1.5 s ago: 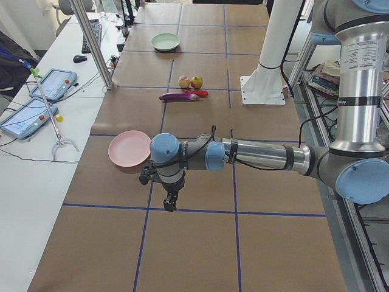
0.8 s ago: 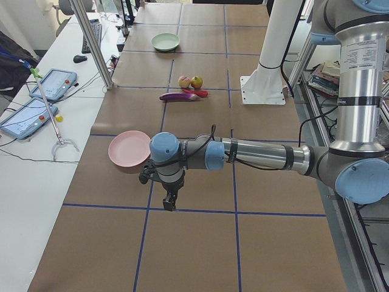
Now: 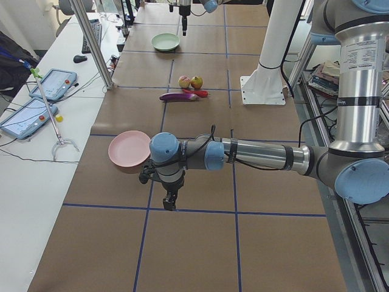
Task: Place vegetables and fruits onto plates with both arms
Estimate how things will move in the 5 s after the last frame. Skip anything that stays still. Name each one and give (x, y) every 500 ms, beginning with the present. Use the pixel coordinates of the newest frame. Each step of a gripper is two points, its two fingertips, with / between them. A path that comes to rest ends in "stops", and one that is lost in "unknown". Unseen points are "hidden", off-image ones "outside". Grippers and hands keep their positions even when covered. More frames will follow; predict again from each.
pale pink peach: (184, 82) (184, 82) (184, 82) (184, 82) (178, 75) (172, 67) (167, 53) (164, 32) (167, 35) (168, 37) (168, 39)
robot's right gripper: (184, 37)/(184, 32) (184, 65)/(185, 59) (181, 77)/(183, 70) (181, 83)/(183, 75) (182, 86)/(184, 78) (177, 80)/(178, 73) (163, 54)/(162, 48) (165, 35)/(163, 30) (168, 38)/(166, 33) (167, 37)/(164, 31) (171, 39)/(170, 33)

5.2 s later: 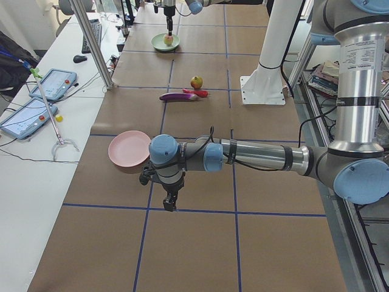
yellow-red pomegranate: (196, 82) (196, 82) (196, 82) (191, 77) (182, 67) (172, 56) (167, 43) stops
robot's left gripper: (174, 207)/(181, 187) (174, 207)/(181, 187) (174, 207)/(181, 187) (174, 207)/(181, 187) (174, 207)/(181, 187) (174, 207)/(181, 187) (174, 207)/(181, 187) (174, 206)/(181, 186) (174, 206)/(181, 185) (171, 197)/(180, 178) (160, 184)/(172, 167)
robot's right gripper: (175, 48)/(175, 41) (186, 74)/(187, 66) (191, 84)/(192, 75) (194, 87)/(194, 78) (190, 83)/(190, 76) (171, 61)/(171, 54) (165, 45)/(163, 38) (166, 46)/(164, 41) (165, 43)/(163, 37) (163, 26)/(162, 20) (181, 10)/(180, 5)

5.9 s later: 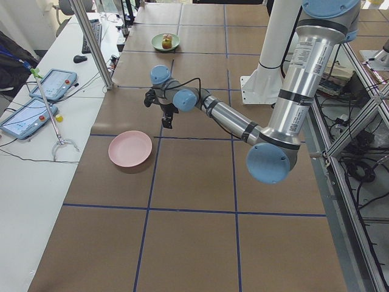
purple eggplant: hidden hidden (179, 97) (179, 97) (172, 103) (153, 119) (134, 135) (131, 141) (130, 146) (130, 149) (130, 149)
robot's left gripper: (170, 128)/(176, 114) (182, 107)/(184, 96) (181, 100)/(181, 91) (180, 100)/(180, 92) (178, 99)/(178, 95) (160, 104)/(160, 100) (132, 139)/(134, 135) (127, 153)/(131, 144) (132, 132)/(135, 119) (170, 108)/(171, 97) (194, 97)/(194, 88)

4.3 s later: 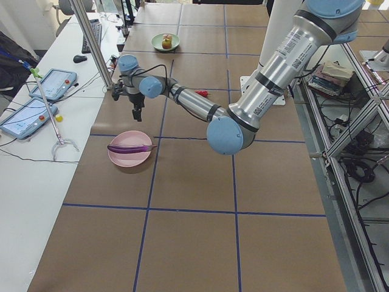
red chili pepper: (196, 93) (196, 93) (196, 94) (196, 94) (180, 100) (163, 106) (138, 133) (135, 141) stops
robot's left gripper: (156, 113)/(158, 101) (188, 99)/(188, 89) (198, 98)/(198, 90) (199, 97)/(199, 94) (197, 95)/(197, 93) (174, 101)/(174, 98) (141, 137)/(141, 134) (134, 148)/(136, 141) (128, 150)/(133, 136) (130, 168)/(138, 152) (160, 202)/(165, 182)

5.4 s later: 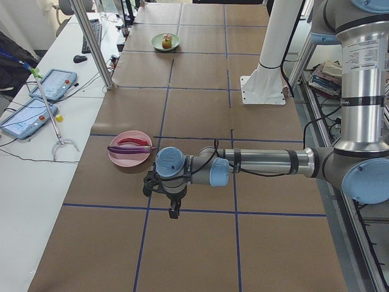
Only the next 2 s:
robot's left gripper: (176, 213)/(180, 192) (184, 219)/(187, 197) stops

